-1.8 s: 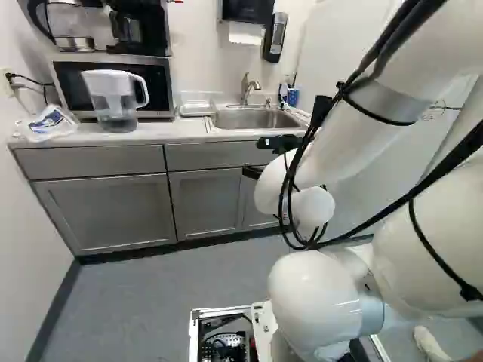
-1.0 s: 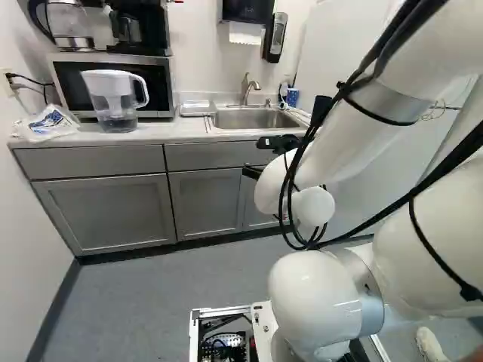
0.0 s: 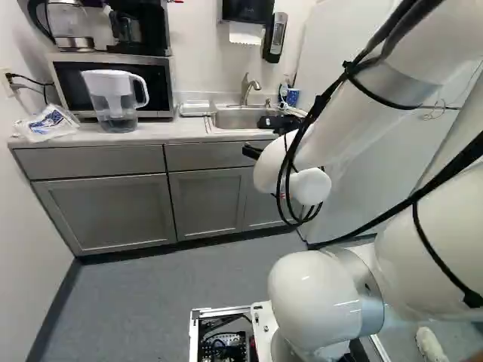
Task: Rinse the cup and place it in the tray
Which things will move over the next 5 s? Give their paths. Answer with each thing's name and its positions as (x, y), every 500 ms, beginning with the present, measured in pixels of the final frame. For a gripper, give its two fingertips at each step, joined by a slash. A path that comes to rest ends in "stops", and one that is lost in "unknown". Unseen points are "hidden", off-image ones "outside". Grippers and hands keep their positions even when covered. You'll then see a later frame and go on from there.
robot gripper: (246, 149)/(280, 147) (246, 138)/(281, 136) (246, 128)/(281, 126) (246, 119)/(282, 118) (246, 111)/(282, 111) (246, 104)/(283, 104) (247, 98)/(283, 97) (247, 91)/(284, 90) (248, 84)/(285, 83) (248, 76)/(286, 76) (249, 69)/(287, 69)

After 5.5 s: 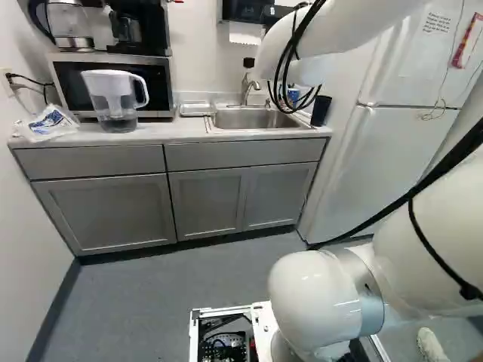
dark cup: (321, 110) (322, 111) (323, 112) (326, 113) (327, 116) (325, 117) (330, 121) (338, 125) (345, 128) stops
metal faucet handle: (245, 80) (245, 80) (245, 80) (245, 80) (241, 81) (234, 82) (232, 83) (235, 84) stops

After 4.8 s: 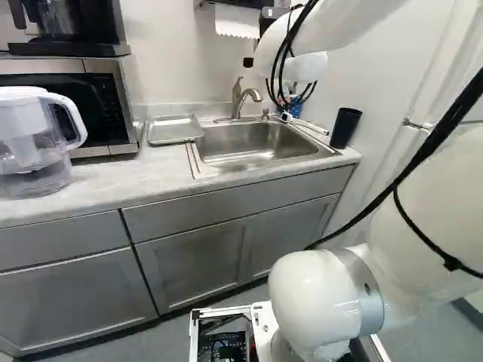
robot gripper: (248, 63)/(285, 63) (248, 66)/(281, 66) (248, 69)/(278, 69) (245, 74)/(274, 74) (241, 77)/(268, 76) (239, 75)/(264, 75) (239, 74)/(264, 74) (239, 73)/(265, 73) (240, 74)/(267, 74) (242, 78)/(271, 77) (243, 87)/(274, 86)

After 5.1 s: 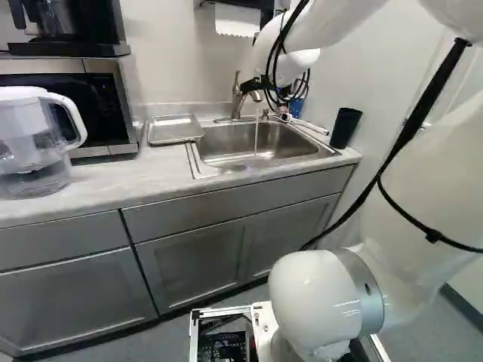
robot gripper: (244, 90)/(275, 88) (245, 105)/(278, 103) (246, 109)/(278, 107) (246, 104)/(279, 103) (246, 99)/(279, 99) (245, 94)/(279, 94) (252, 84)/(287, 86) (261, 75)/(296, 80) (272, 70)/(307, 76) (281, 69)/(317, 77) (287, 72)/(329, 82)

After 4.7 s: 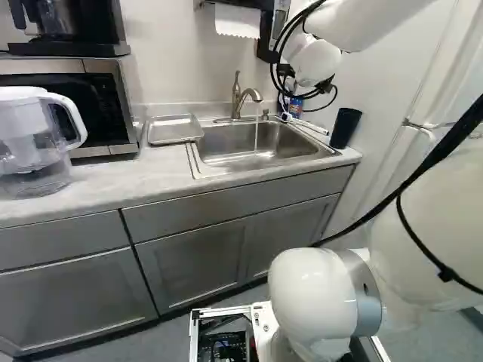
robot gripper: (284, 69)/(321, 78) (290, 73)/(334, 84) (300, 79)/(340, 90) (311, 84)/(347, 96) (320, 91)/(352, 103) (327, 100)/(355, 112) (332, 106)/(358, 119) (334, 110)/(359, 124) (335, 111)/(357, 124) (335, 110)/(356, 123) (336, 115)/(357, 127)

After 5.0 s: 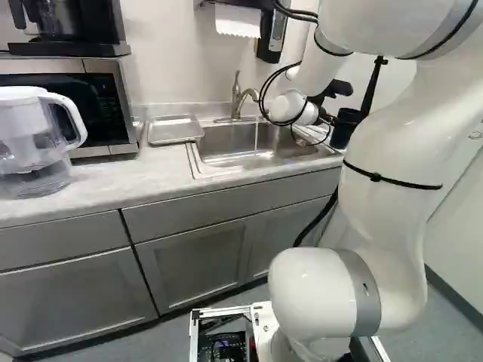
dark cup: (345, 128) (345, 128) (345, 128) (346, 128) (346, 128) (343, 120) (339, 113) (331, 107) (324, 101) (314, 103) (307, 106)
robot gripper: (336, 115)/(357, 127) (338, 118)/(359, 130) (339, 118)/(359, 130) (340, 119)/(359, 130) (340, 119)/(357, 128) (338, 111)/(355, 120) (334, 104)/(351, 112) (326, 98)/(345, 106) (318, 93)/(338, 100) (307, 95)/(328, 100) (298, 98)/(319, 100)

